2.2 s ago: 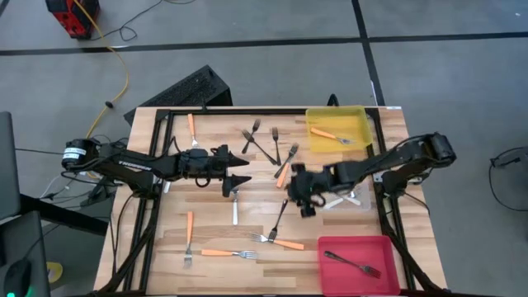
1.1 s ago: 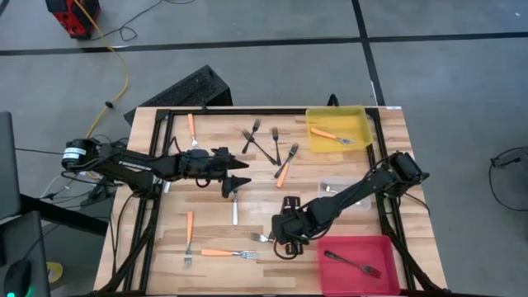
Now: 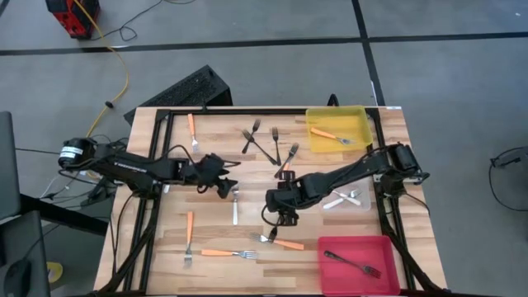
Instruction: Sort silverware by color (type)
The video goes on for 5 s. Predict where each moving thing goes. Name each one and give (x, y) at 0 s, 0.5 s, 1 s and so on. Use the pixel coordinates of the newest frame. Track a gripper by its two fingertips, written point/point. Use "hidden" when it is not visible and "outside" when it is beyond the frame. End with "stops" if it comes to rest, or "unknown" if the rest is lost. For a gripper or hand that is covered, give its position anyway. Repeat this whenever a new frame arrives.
robot's left gripper: (230, 172)/(237, 182) (227, 174)/(236, 185) (233, 172)/(237, 186) (232, 173)/(235, 186) (232, 172)/(234, 185) (233, 173)/(235, 187) (231, 172)/(232, 186) (235, 175)/(237, 189) (238, 180)/(239, 192) (239, 183)/(239, 193) (238, 187)/(238, 187)

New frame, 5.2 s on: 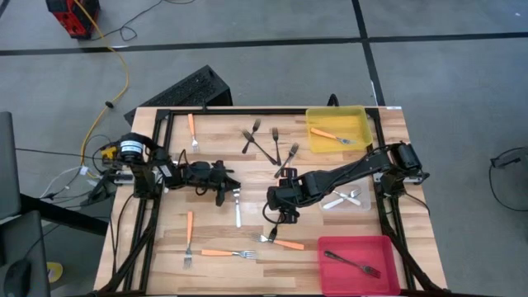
white-handled fork: (238, 205) (240, 199) (242, 183) (244, 179) (246, 179) (246, 179) (245, 179) (246, 179) hidden hidden hidden
robot's left gripper: (239, 185)/(239, 186) (242, 179)/(242, 179) (240, 166)/(240, 166) (240, 160)/(240, 160) (244, 167)/(244, 167) (245, 168)/(245, 168) (244, 168)/(244, 168) (245, 169)/(245, 169) (243, 163)/(245, 176) (239, 158)/(243, 175) (238, 162)/(242, 178)
robot's right gripper: (279, 203)/(279, 191) (273, 193)/(277, 182) (257, 186)/(260, 174) (264, 184)/(266, 172) (254, 186)/(256, 171) (246, 185)/(249, 169) (239, 185)/(242, 170) (242, 175)/(242, 175) (250, 173)/(250, 173) (306, 167)/(306, 167) (335, 183)/(335, 183)

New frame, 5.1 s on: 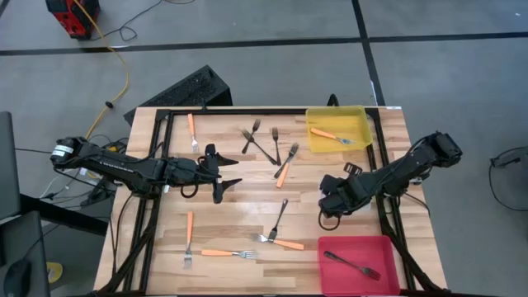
robot's left gripper: (238, 162)/(242, 178) (239, 162)/(242, 178) (239, 162)/(242, 177) (239, 162)/(242, 177) (238, 161)/(242, 176) (239, 164)/(242, 178) (239, 166)/(242, 181) (228, 161)/(234, 172) (206, 150)/(216, 158) (199, 145)/(210, 153) (195, 142)/(206, 150)
robot's right gripper: (337, 186)/(337, 186) (337, 193)/(337, 193) (340, 192)/(340, 191) (339, 194)/(340, 191) (332, 192)/(334, 188) (318, 193)/(318, 188) (322, 183)/(321, 177) (329, 178)/(328, 172) stops

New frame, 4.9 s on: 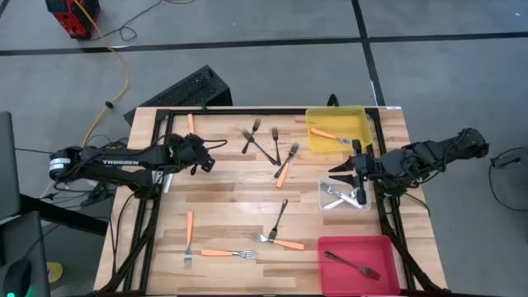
orange-handled fork: (193, 134) (193, 134) (193, 134) (193, 134) (194, 133) (198, 131) (207, 136) (216, 140) stops
robot's left gripper: (196, 143)/(207, 150) (194, 144)/(205, 151) (194, 149)/(204, 157) (191, 148)/(201, 156) (190, 149)/(198, 157) (192, 155)/(193, 156) (203, 157)/(203, 157) (218, 156)/(218, 156) (213, 149)/(214, 151) (209, 143)/(218, 149) (202, 141)/(213, 146)

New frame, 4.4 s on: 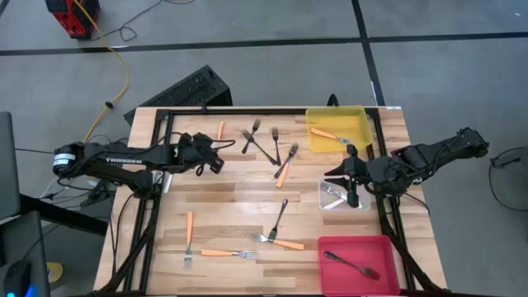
orange-handled fork: (218, 141) (218, 141) (218, 141) (219, 142) (222, 142) (231, 139) (237, 140) (238, 148) (238, 155) (233, 159) (233, 163)
robot's left gripper: (209, 144)/(217, 150) (202, 141)/(213, 146) (208, 143)/(219, 148) (209, 151)/(219, 155) (215, 154)/(215, 154) (225, 155)/(225, 155) (236, 149)/(236, 149) (238, 161)/(238, 161) (236, 167)/(236, 167) (227, 165)/(227, 165) (231, 175)/(231, 175)
robot's right gripper: (325, 180)/(325, 175) (325, 180)/(325, 175) (325, 180)/(325, 175) (325, 180)/(325, 175) (325, 180)/(325, 175) (325, 180)/(325, 175) (312, 179)/(312, 173) (276, 182)/(276, 176) (258, 172)/(257, 166) (258, 178)/(255, 160) (258, 200)/(255, 182)

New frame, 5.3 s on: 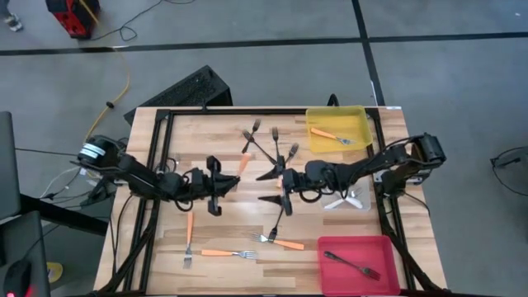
orange-handled fork: (241, 172) (250, 163) (255, 163) (259, 164) (261, 158) (272, 141) hidden hidden (332, 130) stops
robot's left gripper: (240, 179)/(240, 179) (250, 169)/(250, 169) (256, 170)/(256, 170) (256, 170)/(256, 170) (256, 164)/(258, 174) (251, 156)/(256, 169) (244, 152)/(251, 164) stops
robot's right gripper: (258, 198)/(256, 180) (256, 181)/(255, 163) (251, 174)/(249, 157) (250, 166)/(250, 164) (252, 158)/(252, 156) (264, 140)/(264, 138) (305, 115)/(307, 114) (334, 118)/(335, 117) (340, 127)/(341, 126) (337, 133)/(339, 129) (326, 127)/(330, 119)

